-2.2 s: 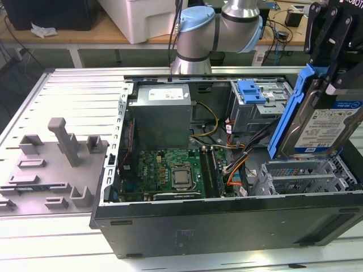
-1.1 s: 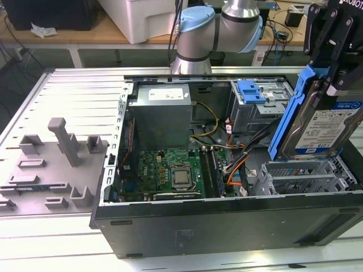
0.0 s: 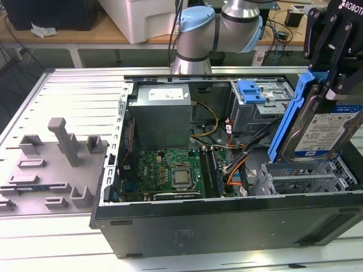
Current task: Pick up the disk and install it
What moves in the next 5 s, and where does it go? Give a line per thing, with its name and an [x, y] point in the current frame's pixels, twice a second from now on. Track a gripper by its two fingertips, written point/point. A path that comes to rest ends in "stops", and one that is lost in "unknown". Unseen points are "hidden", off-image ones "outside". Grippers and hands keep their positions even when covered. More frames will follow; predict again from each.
gripper: [310, 96]/[320, 108] [310, 97]/[320, 109] [310, 97]/[319, 109] [309, 98]/[319, 110] [309, 99]/[319, 111] [309, 99]/[319, 111] [309, 100]/[318, 112] [309, 101]/[318, 113] stops

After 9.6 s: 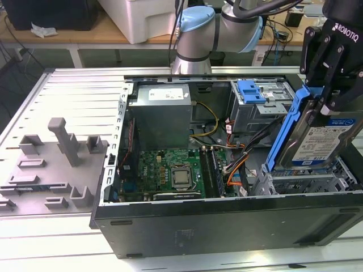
gripper: [307, 109]/[316, 121] [307, 109]/[316, 122] [306, 110]/[315, 122] [306, 111]/[315, 123] [306, 111]/[315, 123] [305, 113]/[314, 125] [305, 113]/[314, 125] [305, 114]/[313, 126] [304, 114]/[313, 126] stops

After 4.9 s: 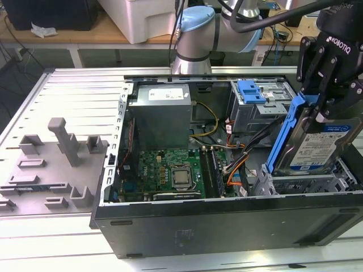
hard disk in blue caddy: [314, 137] [314, 137] [314, 137] [315, 136] [316, 134] [317, 133] [317, 132] stops
gripper: [303, 116]/[312, 128] [303, 116]/[312, 129] [303, 116]/[312, 129] [304, 114]/[313, 126] [307, 110]/[316, 122] [307, 109]/[316, 121] stops

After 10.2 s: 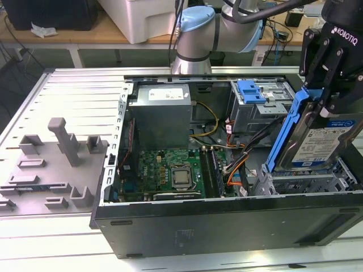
gripper: [306, 111]/[315, 123] [306, 111]/[315, 123] [306, 112]/[315, 124] [305, 112]/[314, 125] [305, 113]/[314, 126] [304, 114]/[313, 127] [304, 115]/[313, 128] stops

